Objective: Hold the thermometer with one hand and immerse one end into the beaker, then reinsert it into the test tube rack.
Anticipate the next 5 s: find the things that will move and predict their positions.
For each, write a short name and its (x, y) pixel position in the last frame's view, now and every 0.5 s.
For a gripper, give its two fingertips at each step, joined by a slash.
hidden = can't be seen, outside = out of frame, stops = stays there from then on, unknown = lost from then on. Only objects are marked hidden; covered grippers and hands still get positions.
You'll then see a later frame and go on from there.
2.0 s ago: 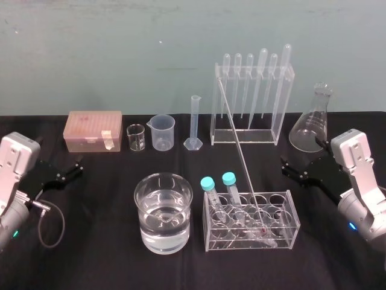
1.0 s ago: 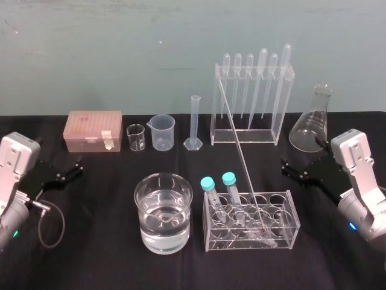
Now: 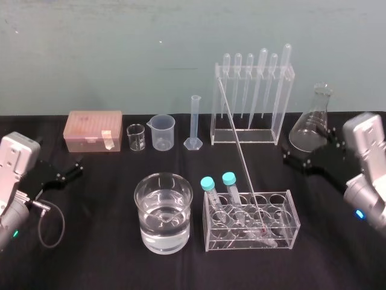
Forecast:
glass thermometer: (242, 155) (242, 155) (242, 155) (242, 155) (242, 155) (242, 155) (244, 153) (250, 142) (263, 116) (281, 44) (227, 34)
robot's right gripper: (278, 142)/(310, 125) (270, 113)/(297, 103) (222, 121)/(246, 106) (204, 123)/(228, 107) (207, 121)/(226, 108) (214, 117)/(221, 112) (218, 115)/(220, 114) (229, 103)/(231, 102) (253, 83)/(255, 81) outside outside

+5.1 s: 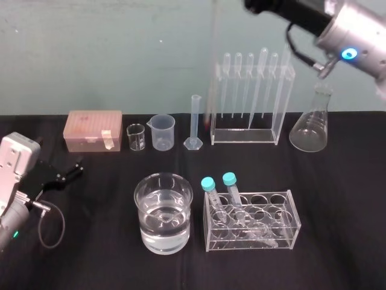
glass thermometer: (212, 36) (148, 88) (149, 111) (149, 134) (150, 156) (150, 157) (152, 157) (153, 158) stops
robot's right gripper: outside (120, 38)/(121, 36) (117, 81)/(118, 79) (123, 110)/(124, 108) (126, 121)/(127, 119) (127, 122)/(128, 119) (128, 123)/(129, 120) (129, 125)/(130, 122) stops

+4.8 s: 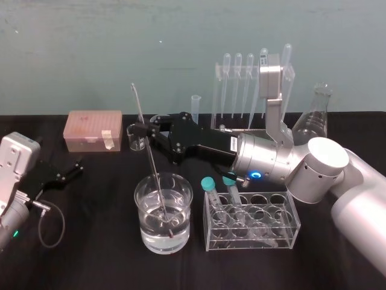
glass thermometer: (152, 160) (152, 161) (153, 163) (154, 163) (154, 164) (155, 161) (155, 143) (163, 91) (223, 76) (256, 95) (265, 115)
robot's right gripper: (129, 126)/(130, 124) (129, 128)/(130, 126) (130, 129)/(131, 126) (131, 130)/(132, 128) (131, 131)/(132, 128) (131, 131)/(132, 129) (132, 131)/(133, 129) (145, 56)/(146, 53) outside (246, 62)/(248, 60) (256, 78)/(257, 77)

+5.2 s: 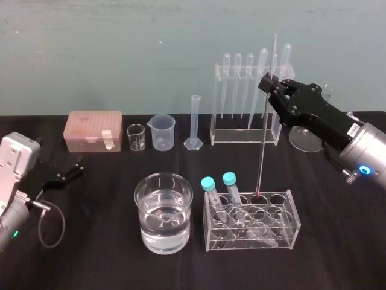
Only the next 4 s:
glass thermometer: (267, 116) (264, 123) (261, 138) (254, 149) (255, 157) (240, 158) stops
robot's right gripper: (257, 78)/(258, 77) (254, 84)/(256, 83) (249, 101)/(251, 100) (240, 116)/(242, 115) (237, 120)/(239, 118) (232, 121)/(241, 113) (231, 120)/(250, 101) (294, 129)/(327, 117) (292, 144)/(324, 133)

